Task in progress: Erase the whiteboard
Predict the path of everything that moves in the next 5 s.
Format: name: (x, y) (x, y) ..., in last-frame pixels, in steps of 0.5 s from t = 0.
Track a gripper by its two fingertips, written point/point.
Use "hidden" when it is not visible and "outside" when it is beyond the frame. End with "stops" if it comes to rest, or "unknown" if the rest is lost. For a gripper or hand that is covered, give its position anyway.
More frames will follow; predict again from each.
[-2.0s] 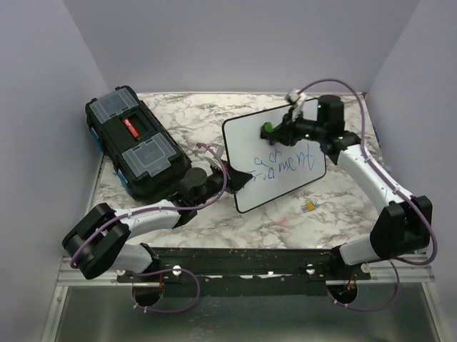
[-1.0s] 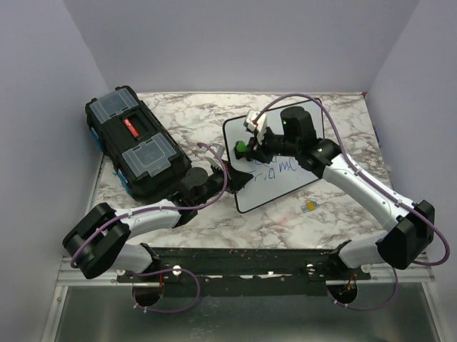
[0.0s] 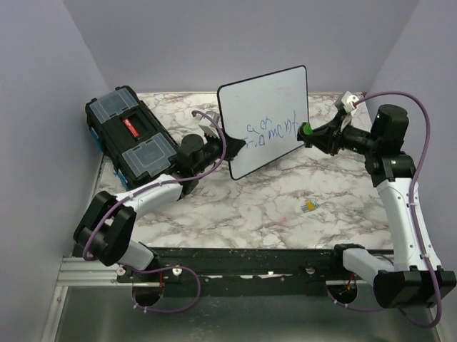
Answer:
black-framed whiteboard: (265, 121) (259, 109) (252, 103) (249, 108) (249, 112) (245, 117) (240, 122) (238, 124) (237, 124) (240, 120) (256, 110)
green and black eraser: (305, 133) (305, 144) (305, 148) stops
robot's left gripper: (245, 141)/(245, 141) (242, 127)/(242, 127) (239, 122)/(239, 122) (236, 133)/(236, 133) (237, 141)/(237, 141) (237, 149)/(237, 149) (237, 161)/(240, 162) (231, 156)/(240, 156) (221, 145)/(225, 144) (223, 142)/(223, 142) (234, 118)/(234, 118)
robot's right gripper: (305, 136)/(307, 133) (306, 149)/(307, 147) stops

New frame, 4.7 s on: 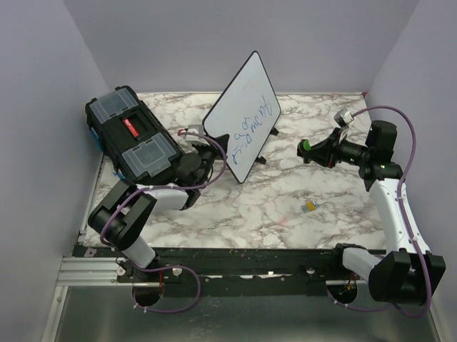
black-framed whiteboard: (243, 117) (264, 106) (280, 125) (283, 143) (278, 143) (272, 139) stops
green and black eraser: (304, 148) (303, 149) (297, 156) (279, 168) (257, 182) (257, 176) (257, 174) (255, 171) (255, 181) (254, 166) (256, 172)
robot's left gripper: (227, 133)/(227, 133) (242, 110)/(242, 110) (258, 138)/(258, 138) (256, 155)/(256, 155) (253, 155)/(253, 155) (249, 154)/(249, 154) stops
robot's right gripper: (304, 152)/(306, 150) (304, 152)/(305, 150) (302, 158)/(303, 156) (273, 183)/(273, 180) (258, 185)/(259, 182) (263, 174)/(265, 171) (261, 190)/(261, 187) (257, 165)/(259, 162) (259, 186)/(260, 183) (257, 162)/(259, 159) (262, 187)/(262, 183)

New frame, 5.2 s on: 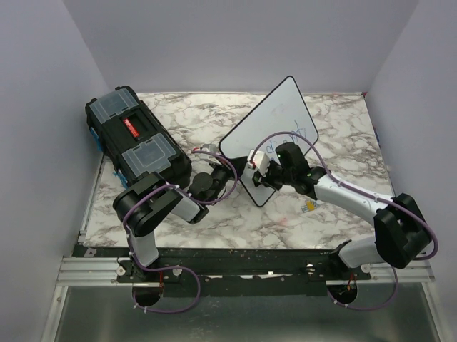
green and black eraser: (257, 178) (263, 188) (256, 170) (258, 178) (255, 167) (263, 187) (256, 165) (261, 174) (256, 167) (264, 163) (259, 171)
robot's right gripper: (262, 179)/(263, 176) (266, 190)/(267, 186) (260, 172)/(261, 169) (265, 190)/(265, 187) (259, 169)/(260, 166) (266, 190)/(266, 186) (259, 166)/(261, 163) (263, 177)/(264, 174) (259, 168)/(261, 165) (266, 169)/(267, 166) (260, 174)/(261, 171)

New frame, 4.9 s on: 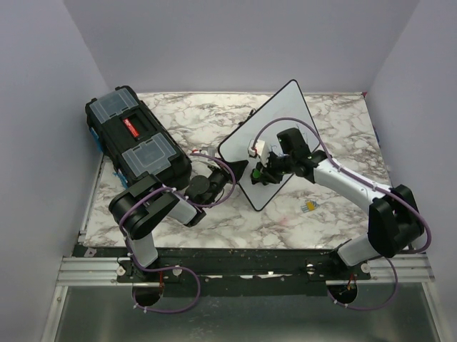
green and black eraser: (256, 176) (270, 157) (271, 160) (271, 168) (270, 175) (268, 177) (271, 182) (272, 187) (272, 189) (272, 189) (268, 172)
robot's right gripper: (259, 178)/(259, 175) (271, 164)/(272, 161) (266, 177)/(267, 174) (273, 166)/(275, 164) (273, 177)/(274, 175) (271, 178)/(271, 175) (273, 183)/(274, 179) (272, 179)/(272, 176) (271, 182)/(271, 179) (271, 182)/(271, 179) (269, 171)/(269, 168)

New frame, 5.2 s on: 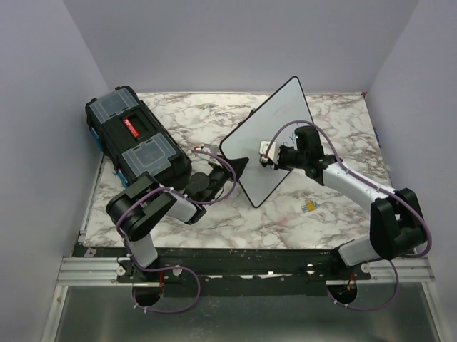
green and black eraser: (265, 160) (267, 174) (267, 165) (268, 158) (270, 151) (269, 171) (270, 166) (272, 168) (272, 162) (275, 176) (272, 161)
robot's right gripper: (268, 160)/(268, 156) (270, 174)/(270, 171) (270, 154)/(272, 151) (270, 172)/(270, 169) (271, 155)/(273, 152) (272, 176)/(273, 173) (272, 160)/(273, 157) (274, 173)/(275, 170) (274, 160)/(275, 158) (278, 180)/(279, 177) (275, 159)/(277, 156)

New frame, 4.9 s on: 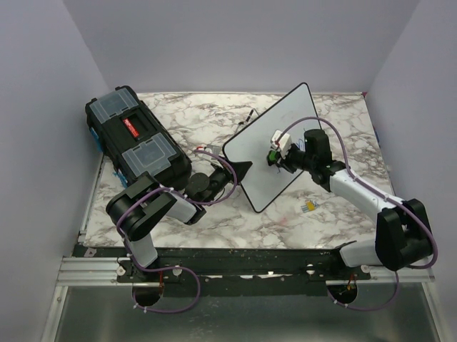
green and black eraser: (272, 157) (272, 175) (272, 157) (270, 164) (272, 154) (276, 159) (272, 152) (274, 163) (275, 156) (281, 160) (273, 168)
robot's right gripper: (274, 160)/(276, 157) (274, 177)/(274, 174) (275, 159)/(277, 157) (274, 175)/(275, 172) (277, 151)/(279, 148) (276, 169)/(277, 166) (276, 150)/(278, 147) (279, 166)/(281, 163) (274, 155)/(276, 153) (283, 163)/(284, 160) (275, 171)/(276, 169)

